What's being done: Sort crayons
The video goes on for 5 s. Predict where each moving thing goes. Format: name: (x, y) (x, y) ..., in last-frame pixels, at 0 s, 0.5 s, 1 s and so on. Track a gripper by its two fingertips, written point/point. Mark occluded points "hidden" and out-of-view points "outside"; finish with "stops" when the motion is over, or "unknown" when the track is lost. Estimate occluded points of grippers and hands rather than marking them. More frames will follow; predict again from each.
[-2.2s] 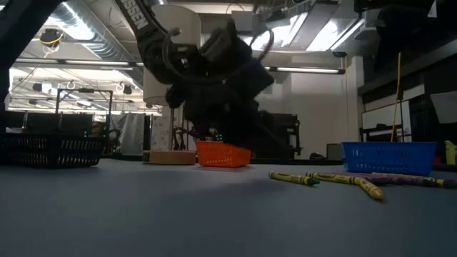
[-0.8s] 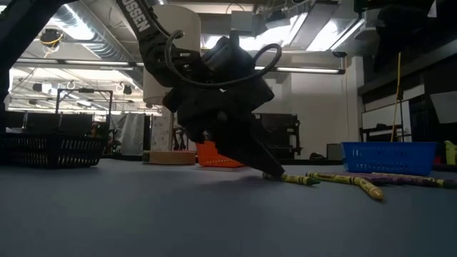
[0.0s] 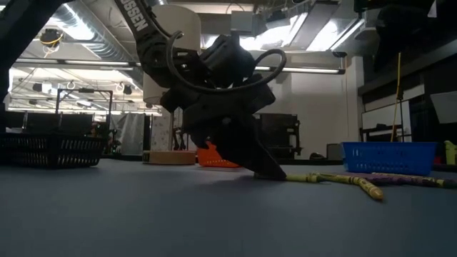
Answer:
green crayon: (292, 178) (294, 178) (274, 150) (254, 121) hidden (67, 124) (75, 120) hidden hidden hidden hidden
robot's left gripper: (274, 191)/(271, 192) (274, 192)/(272, 193) (277, 185)/(276, 185) (256, 127)/(255, 127) (141, 100)/(140, 99) (69, 116)/(68, 116) (65, 109)/(65, 108) (73, 111)/(72, 111) (75, 111)/(72, 111) (88, 110)/(86, 110) (108, 106)/(108, 105)
robot's right gripper: (379, 65)/(381, 64) (379, 65)/(381, 64) (381, 66)/(383, 65) (379, 66)/(381, 64) (375, 65)/(378, 64) (375, 65)/(377, 64) (371, 64)/(374, 64) (371, 64)/(374, 64) (368, 63)/(371, 63) (346, 53)/(343, 57) (348, 74)/(331, 82)

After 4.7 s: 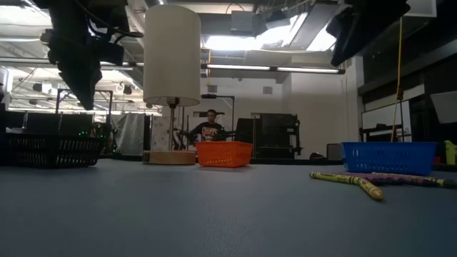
yellow crayon: (369, 188) (369, 188) (369, 188) (369, 188) (368, 189) (366, 189) (365, 190) (340, 170) (280, 138) hidden hidden
robot's left gripper: (92, 110)/(90, 109) (127, 99)/(127, 96) (157, 69)/(157, 64) (157, 68)/(155, 62) (171, 98)/(169, 94) (188, 104)/(186, 99) (192, 99)/(191, 94) stops
robot's right gripper: (345, 51)/(336, 58) (355, 101)/(334, 108) (377, 153)/(346, 157) (384, 184)/(352, 185) (386, 188)/(353, 186) (387, 192)/(353, 187) (371, 190)/(366, 189) (361, 177)/(354, 175) (283, 128)/(281, 126) (247, 116)/(246, 114) (239, 122)/(238, 120)

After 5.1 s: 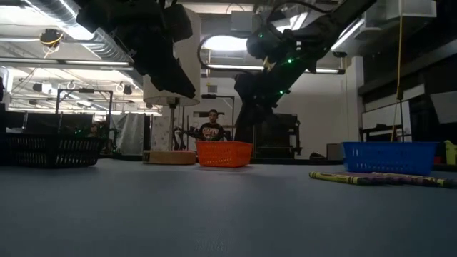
robot's left gripper: (194, 97)/(193, 92) (194, 97)/(193, 92) (194, 97)/(193, 92) (194, 96)/(193, 92) (195, 95)/(194, 91) (238, 52)/(237, 45) (257, 74)/(256, 68) stops
robot's right gripper: (239, 123)/(238, 121) (239, 124)/(235, 116) (238, 125)/(235, 116) (244, 123)/(244, 116) (268, 109)/(268, 104) (343, 82)/(338, 86) (405, 82)/(402, 86) (438, 129)/(441, 131) (425, 149)/(429, 151) (423, 156)/(427, 157) (425, 173)/(428, 170)

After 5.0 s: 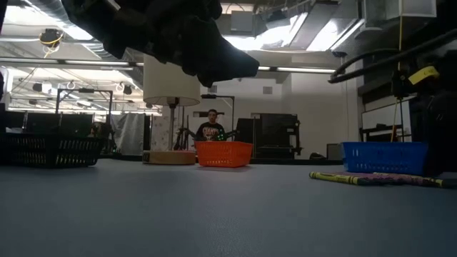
magenta crayon: (364, 178) (362, 178) (354, 178) (351, 178) (348, 178) stops
robot's left gripper: (257, 72)/(256, 66) (257, 72)/(256, 66) (257, 72)/(256, 66) (257, 72)/(256, 66) (257, 72)/(256, 66) (257, 72)/(256, 66) (257, 72)/(256, 66) (257, 72)/(256, 66) (258, 68)/(258, 62) (279, 21)/(278, 11) (364, 16)/(364, 5)
robot's right gripper: (425, 173)/(428, 170) (425, 181)/(428, 178) (427, 181)/(427, 180) (426, 166)/(427, 166) (389, 123)/(390, 122) (376, 113)/(376, 111) (374, 116)/(374, 114) (375, 117)/(375, 115) (375, 120)/(375, 111) (385, 105)/(386, 97) (388, 89)/(391, 85)

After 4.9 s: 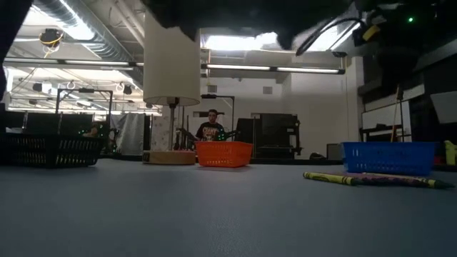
green crayon: (333, 178) (333, 178) (333, 178) (321, 178) (310, 178) (305, 178) (301, 171) (287, 143) hidden hidden hidden
robot's left gripper: (346, 3)/outside (383, 122)/(383, 118) (353, 173)/(351, 175) (332, 183)/(330, 185) (327, 186)/(326, 187) (327, 187)/(326, 187) (328, 177)/(328, 177) (310, 129)/(310, 129) (243, 82)/(243, 81) (149, 77)/(148, 77) (108, 72)/(108, 71)

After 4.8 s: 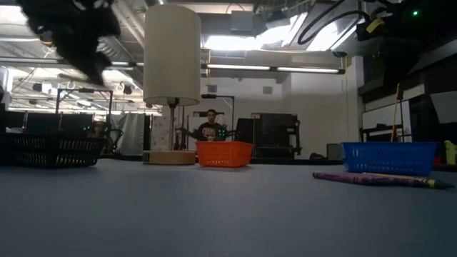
magenta crayon: (343, 178) (343, 178) (343, 178) (343, 178) (343, 178) (343, 178) (343, 178) (343, 178) (343, 178) (340, 178) (332, 178)
robot's left gripper: (105, 87)/(104, 86) (109, 66)/(109, 66) (116, 65)/(116, 64) (82, 96)/(82, 96) (72, 109)/(75, 108) (72, 110)/(79, 108) (114, 96)/(121, 90) (146, 62)/(148, 53) (148, 70)/(150, 62) (156, 100)/(160, 94) (161, 107)/(165, 102)
robot's right gripper: (389, 88)/(393, 85) (389, 88)/(393, 86) (389, 88)/(393, 86) (389, 88)/(392, 86) (390, 89)/(393, 86) (378, 87)/(382, 86) (362, 78)/(367, 83) (374, 84)/(373, 92) (391, 119)/(388, 128) (399, 170)/(395, 170) (398, 173)/(395, 172)

